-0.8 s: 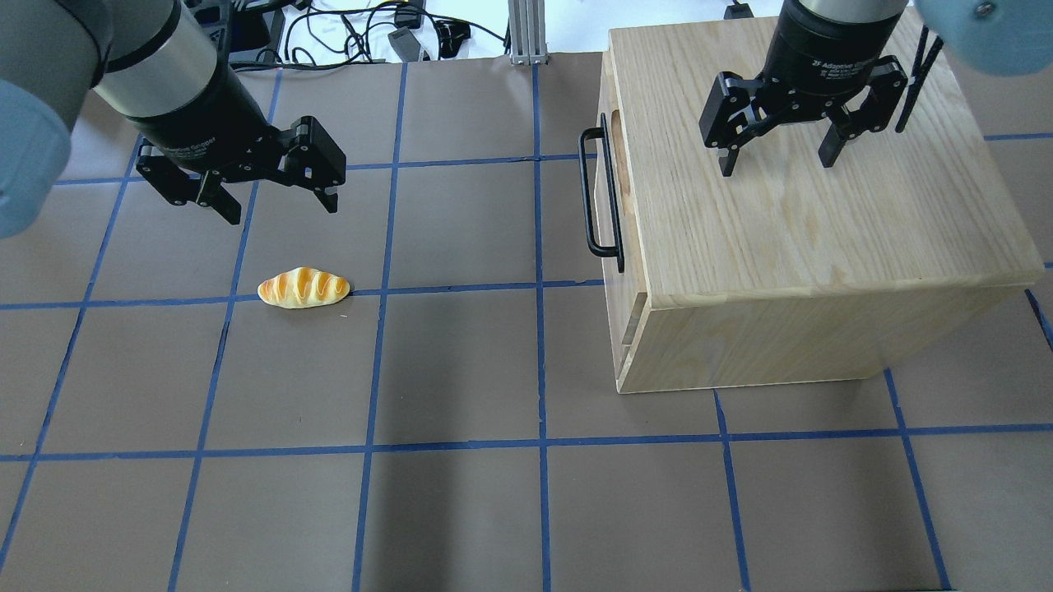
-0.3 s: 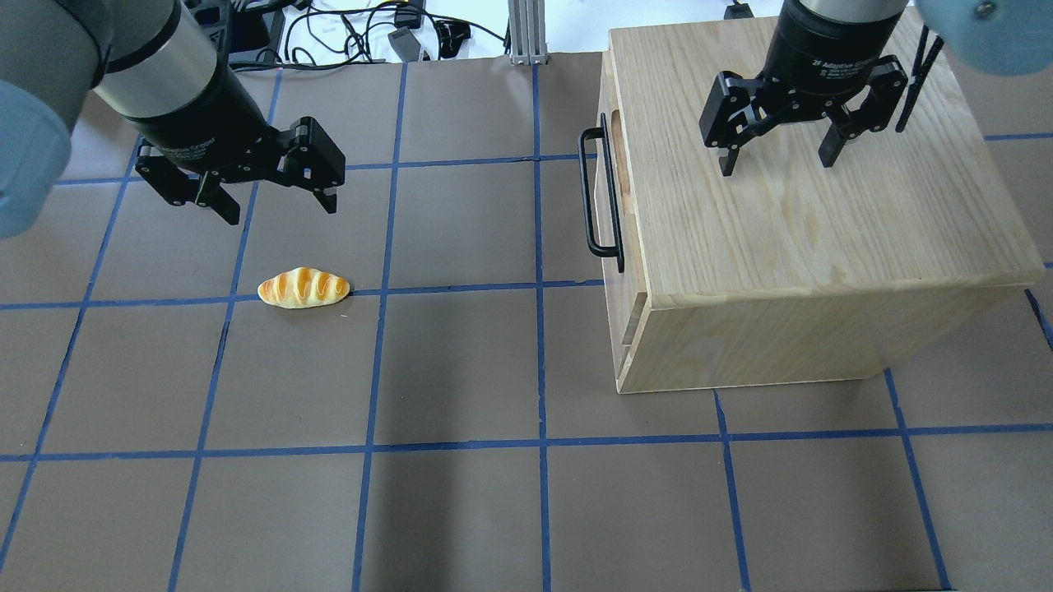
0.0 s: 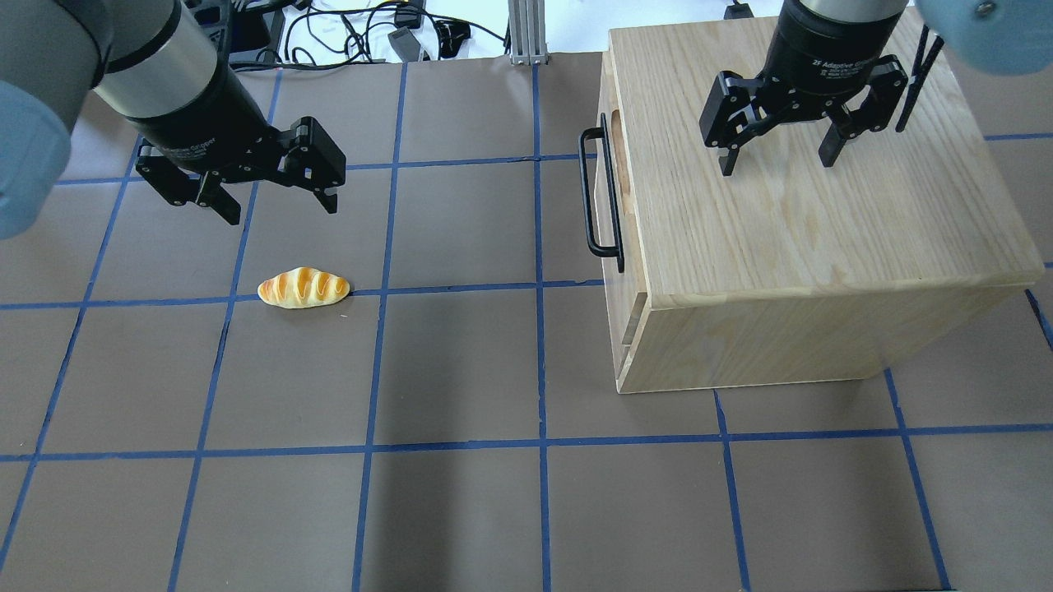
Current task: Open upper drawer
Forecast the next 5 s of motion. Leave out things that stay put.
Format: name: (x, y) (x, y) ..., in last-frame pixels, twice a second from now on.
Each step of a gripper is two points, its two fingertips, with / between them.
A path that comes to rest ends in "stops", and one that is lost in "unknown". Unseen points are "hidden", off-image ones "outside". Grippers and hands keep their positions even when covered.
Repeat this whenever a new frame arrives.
wooden upper drawer with black handle: (717, 196) (717, 196) (717, 196) (717, 196) (717, 196) (717, 196) (717, 196) (717, 196) (685, 197) (632, 201) (570, 204)
robot's left gripper: (242, 217)/(332, 206) (242, 217)/(332, 206) (252, 220)/(340, 207) (296, 209)/(377, 191) (420, 177)/(489, 147) (513, 170)/(579, 141) (532, 192)/(596, 167) (539, 201)/(597, 180) (520, 202)/(568, 184) (463, 187)/(509, 164) (405, 198)/(450, 177)

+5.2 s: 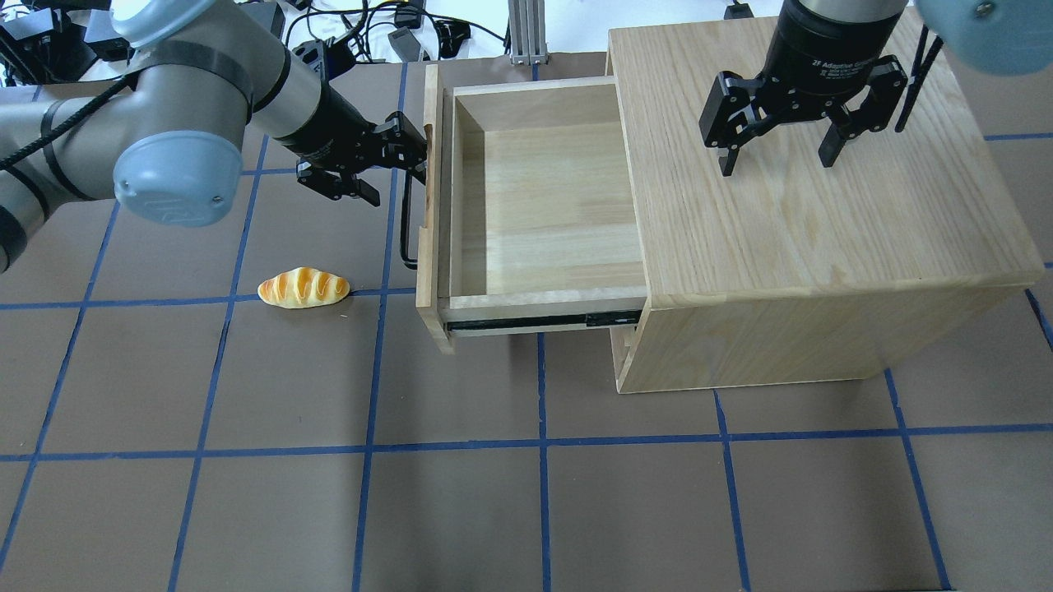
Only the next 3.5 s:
robot's left gripper: (381, 199)/(427, 179) (337, 197)/(396, 170) (270, 190)/(346, 164) (200, 172)/(288, 153) (230, 165)/(314, 140) (229, 167)/(315, 148) (233, 174)/(319, 164) (231, 179)/(318, 174)

